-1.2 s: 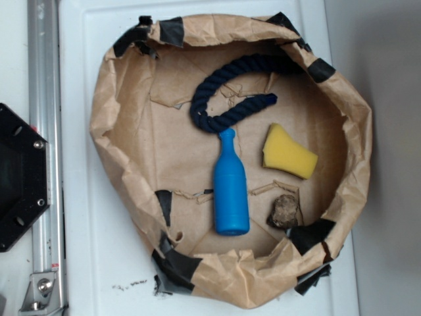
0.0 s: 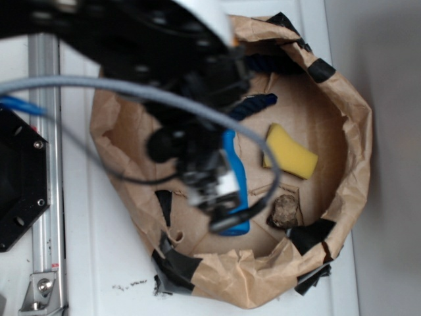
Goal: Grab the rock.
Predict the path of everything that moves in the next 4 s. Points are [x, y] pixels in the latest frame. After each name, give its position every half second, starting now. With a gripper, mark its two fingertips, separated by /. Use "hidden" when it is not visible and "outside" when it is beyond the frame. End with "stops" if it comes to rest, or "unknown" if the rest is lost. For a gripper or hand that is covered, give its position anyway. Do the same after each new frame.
blue plastic bottle: [231, 188] [231, 188] [231, 188] [211, 178] [192, 167] hidden [184, 162] stops
black robot gripper: [176, 135]/[225, 122] [205, 161]/[254, 155] [232, 189]/[284, 189] [253, 206]/[295, 208] [265, 208]/[295, 211] [256, 196]/[286, 199] [220, 155]/[250, 155] [217, 141]/[249, 140] [220, 144]/[252, 142]

